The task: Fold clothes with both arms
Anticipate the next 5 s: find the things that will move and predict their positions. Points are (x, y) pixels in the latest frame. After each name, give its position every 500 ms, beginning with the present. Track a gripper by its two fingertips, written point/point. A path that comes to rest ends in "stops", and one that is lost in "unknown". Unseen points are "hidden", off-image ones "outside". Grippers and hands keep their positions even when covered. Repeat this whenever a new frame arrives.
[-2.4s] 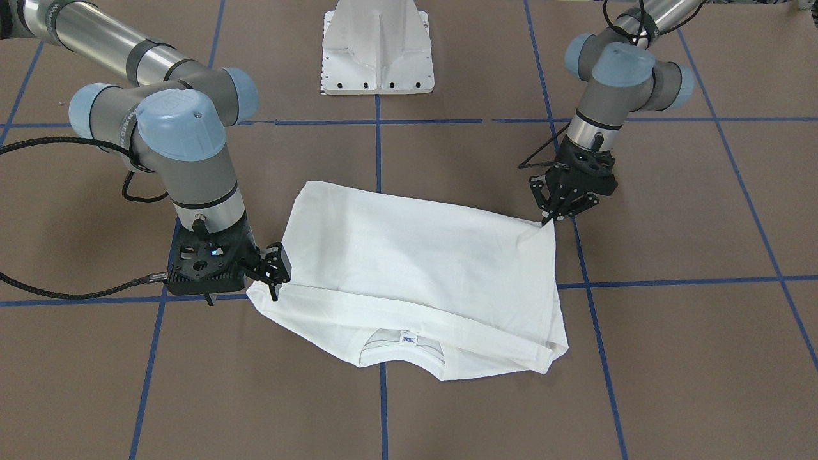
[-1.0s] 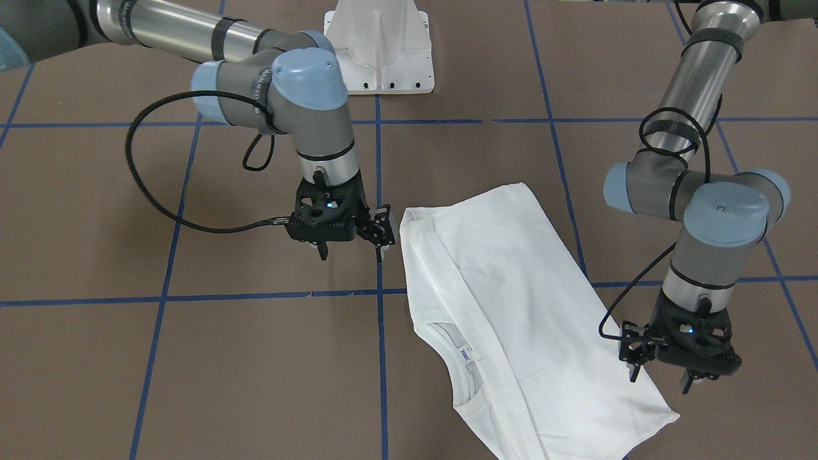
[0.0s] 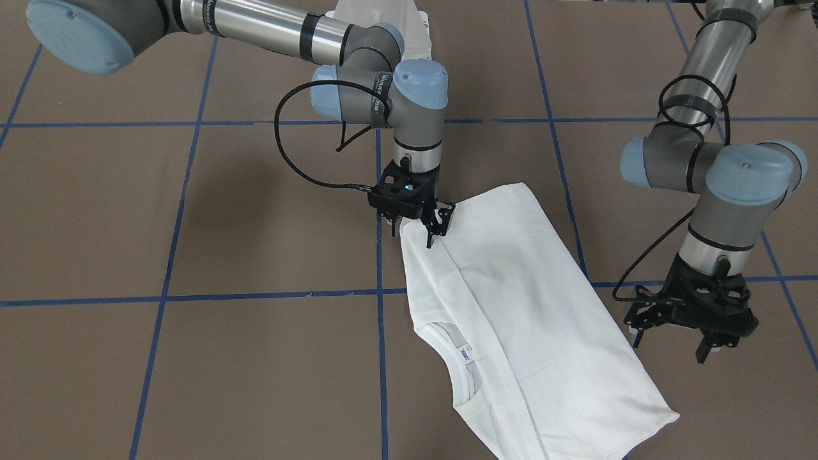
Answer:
white T-shirt: (525, 327) (525, 327) (525, 327) (525, 327) (525, 327) (498, 318) (456, 303) (414, 288) (409, 278) (406, 267) (404, 259)
robot's right gripper: (431, 245)/(395, 233) (424, 243)/(394, 233) (422, 242)/(393, 233) (420, 243)/(395, 236) (416, 241)/(403, 237) (410, 243)/(407, 242) (355, 253)/(352, 253) (300, 205)/(297, 205) (324, 153)/(321, 153) (340, 134)/(337, 134) (348, 152)/(316, 149)

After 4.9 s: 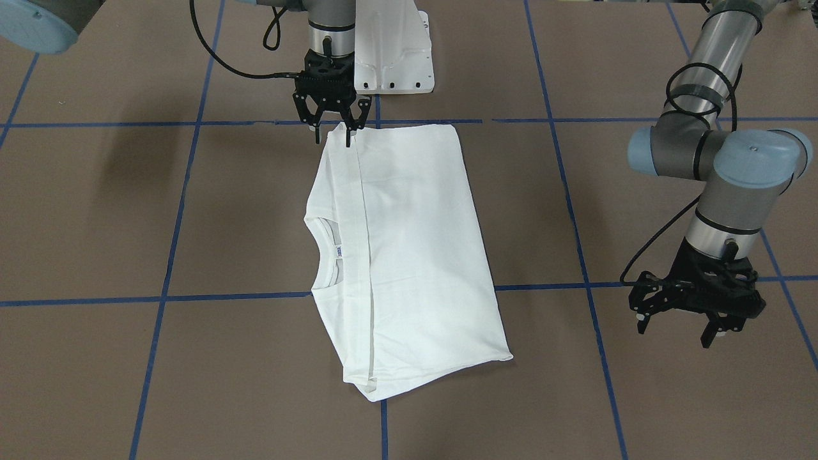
robot's left gripper: (701, 345)/(642, 331) (701, 345)/(642, 331) (701, 344)/(641, 331) (701, 341)/(642, 328) (704, 335)/(645, 322) (703, 334)/(644, 321) (699, 333)/(642, 321) (691, 328)/(633, 315) (612, 270)/(562, 254) (505, 193)/(464, 180) (470, 151)/(432, 146)
robot's right gripper: (347, 146)/(321, 143) (369, 184)/(322, 179) (391, 249)/(343, 238) (381, 263)/(336, 253) (368, 262)/(324, 253) (334, 260)/(291, 254) (257, 265)/(210, 264) (272, 233)/(219, 235) (274, 189)/(221, 195) (263, 181)/(215, 187) (264, 180)/(217, 187)

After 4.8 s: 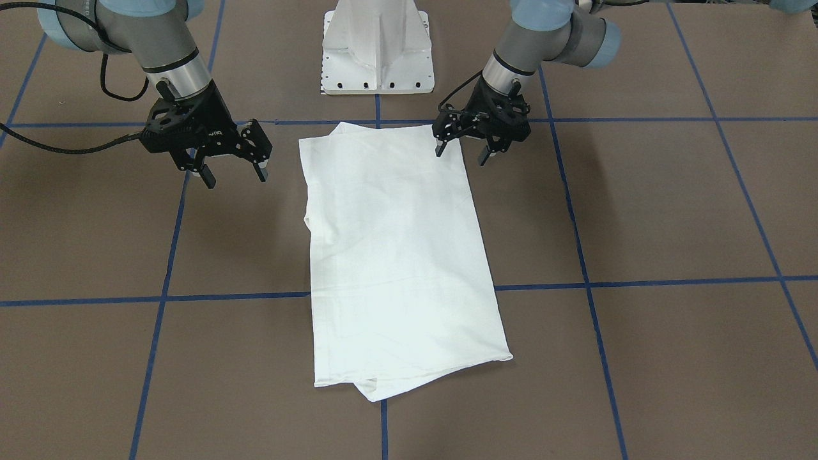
robot's left gripper: (478, 165)/(439, 156) (468, 144)/(431, 141) (461, 140)/(434, 139) (446, 138)/(444, 138) (443, 135)/(442, 135) (443, 135)/(442, 135) (444, 138)/(443, 138) stops
robot's right gripper: (263, 180)/(216, 187) (266, 179)/(218, 186) (269, 179)/(221, 186) (271, 177)/(224, 184) (296, 169)/(259, 167) (332, 149)/(301, 138) (349, 138)/(322, 126) (356, 133)/(331, 119) (353, 136)/(331, 122) stops

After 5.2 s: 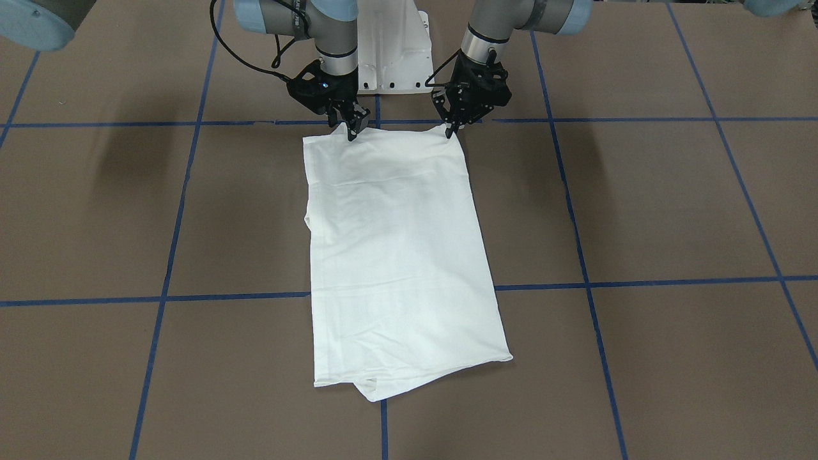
white T-shirt: (399, 259) (397, 256) (396, 253) (395, 250) (397, 233) (400, 215) (408, 241) (412, 254) (414, 260) stops
robot's left gripper: (450, 138)/(448, 138) (450, 138)/(449, 138) (449, 138)/(448, 137) (445, 107)/(444, 107) (444, 59)/(443, 59) (467, 121)/(466, 121) (497, 205)/(495, 205) (502, 272)/(501, 272) (518, 285)/(496, 283) (525, 268)/(477, 261) (512, 267)/(467, 262)
robot's right gripper: (352, 139)/(334, 126) (358, 140)/(343, 130) (347, 134)/(346, 133) (333, 111)/(332, 110) (330, 71)/(328, 70) (336, 115)/(334, 114) (362, 208)/(360, 207) (378, 263)/(376, 262) (383, 279)/(376, 277) (399, 278)/(355, 267) (390, 277)/(341, 265)

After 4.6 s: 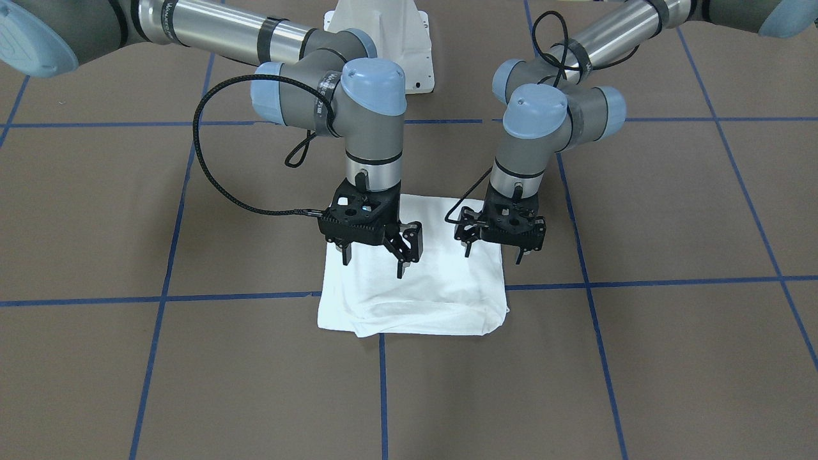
robot's left gripper: (517, 263)/(470, 256) (514, 275)/(469, 271) (527, 312)/(481, 312) (589, 353)/(535, 352) (739, 324)/(672, 304) outside outside outside outside stops
robot's right gripper: (399, 276)/(350, 264) (389, 277)/(340, 266) (385, 279)/(336, 269) (373, 285)/(323, 276) (242, 308)/(182, 310) outside outside outside outside stops

